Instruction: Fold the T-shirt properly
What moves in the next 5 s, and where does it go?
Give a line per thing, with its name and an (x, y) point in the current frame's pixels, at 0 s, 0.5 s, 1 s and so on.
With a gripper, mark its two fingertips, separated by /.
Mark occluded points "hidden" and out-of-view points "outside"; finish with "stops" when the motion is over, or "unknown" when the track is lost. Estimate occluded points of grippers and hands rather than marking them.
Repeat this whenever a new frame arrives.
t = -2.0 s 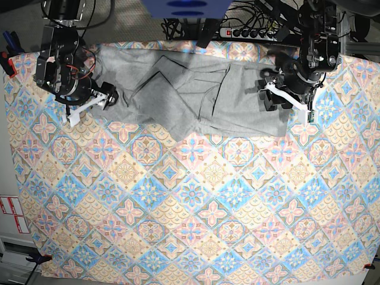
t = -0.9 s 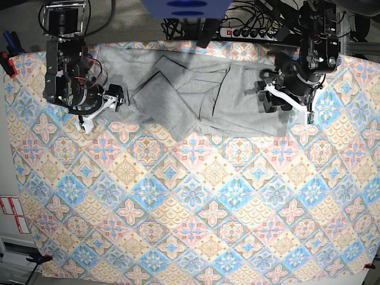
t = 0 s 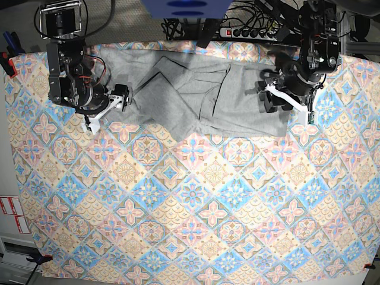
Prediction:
grey T-shirt with black lettering: (190, 92) (196, 91) (195, 90) (195, 90) (195, 90) (195, 90) (182, 103) (194, 104) (216, 101) (226, 99) (231, 99)
robot's left gripper: (278, 106)/(264, 107) (278, 107)/(264, 108) (278, 107)/(264, 108) (278, 110)/(264, 111) (278, 110)/(264, 111) (279, 111)/(264, 111) (279, 114)/(265, 115) (292, 121)/(279, 124) (309, 109)/(297, 114) (309, 104)/(296, 108) (308, 98)/(295, 103)
robot's right gripper: (138, 84)/(120, 81) (147, 74)/(133, 70) (141, 84)/(115, 77) (143, 75)/(115, 73) (133, 75)/(120, 75) (125, 79)/(123, 79) (109, 115)/(108, 114) (124, 115)/(123, 114) (187, 105)/(186, 105) (212, 101)/(211, 102) (236, 102)/(235, 103)

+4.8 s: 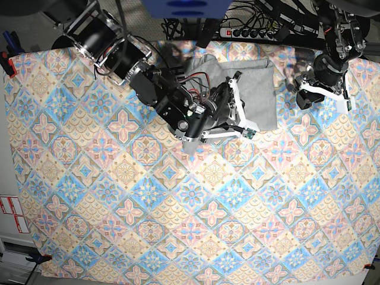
robot's left gripper: (308, 101)/(296, 106) (308, 98)/(295, 102) (306, 98)/(294, 102) (283, 96)/(271, 98) (275, 95)/(262, 97) (286, 85)/(276, 86) (290, 83)/(281, 84) (270, 79)/(269, 80) (277, 66)/(277, 66) (274, 84)/(273, 84) (270, 84)/(270, 84)
robot's right gripper: (230, 99)/(229, 100) (252, 109)/(251, 111) (245, 131)/(236, 141) (202, 108)/(198, 112) (209, 87)/(206, 91) (234, 80)/(232, 85) (245, 94)/(243, 99) (229, 119)/(228, 121) (217, 118)/(217, 119) (248, 129)/(248, 129) (229, 118)/(229, 119)

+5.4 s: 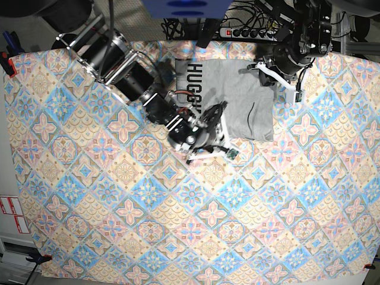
grey T-shirt with black lettering: (225, 100) (225, 100) (214, 105) (204, 110) (205, 108) (208, 108) (197, 111) (187, 114) (157, 126) (127, 138) (107, 147)
robot's left gripper: (260, 79)/(259, 79) (256, 70)/(255, 70) (258, 90)/(257, 89) (251, 142)/(251, 142) (266, 134)/(265, 134) (308, 115)/(308, 115) (305, 113)/(304, 113) (305, 113)/(304, 114) (305, 114)/(304, 114) (304, 114)/(304, 114) (304, 121)/(303, 121)
robot's right gripper: (212, 133)/(211, 133) (194, 138)/(194, 138) (170, 131)/(169, 131) (148, 110)/(148, 110) (153, 111)/(153, 111) (202, 94)/(202, 94) (232, 91)/(231, 91) (208, 105)/(208, 105) (148, 142)/(148, 142) (156, 136)/(156, 136) (155, 109)/(154, 109)

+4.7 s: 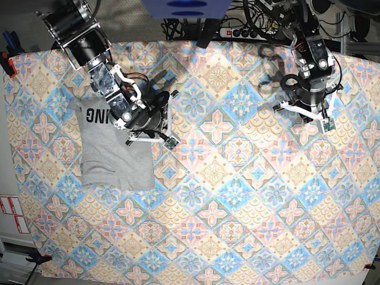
grey T-shirt with black lettering: (115, 143) (101, 150) (88, 157) (85, 159) (85, 159) (85, 159) (85, 159) (87, 159) (91, 160) (94, 161) (94, 161)
robot's right gripper: (161, 119)/(161, 119) (151, 113)/(150, 113) (116, 127)/(116, 127) (112, 126)/(111, 126) (113, 142)/(113, 142) (83, 124)/(83, 124) (91, 118)/(91, 118) (98, 122)/(97, 122) (114, 130)/(114, 130) (105, 125)/(105, 125) (96, 124)/(96, 124)

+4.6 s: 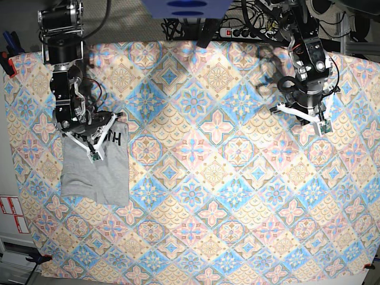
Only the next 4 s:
robot's left gripper: (299, 120)/(299, 121) (299, 121)/(298, 121) (299, 121)/(298, 121) (299, 120)/(298, 120) (300, 101)/(300, 101) (300, 50)/(299, 50) (284, 8)/(283, 9) outside (254, 9)/(253, 9)
robot's right gripper: (103, 124)/(103, 124) (96, 124)/(96, 124) (98, 128)/(98, 128) (109, 117)/(109, 117) (76, 94)/(75, 94) (59, 41)/(59, 41) (73, 2)/(73, 2) outside outside

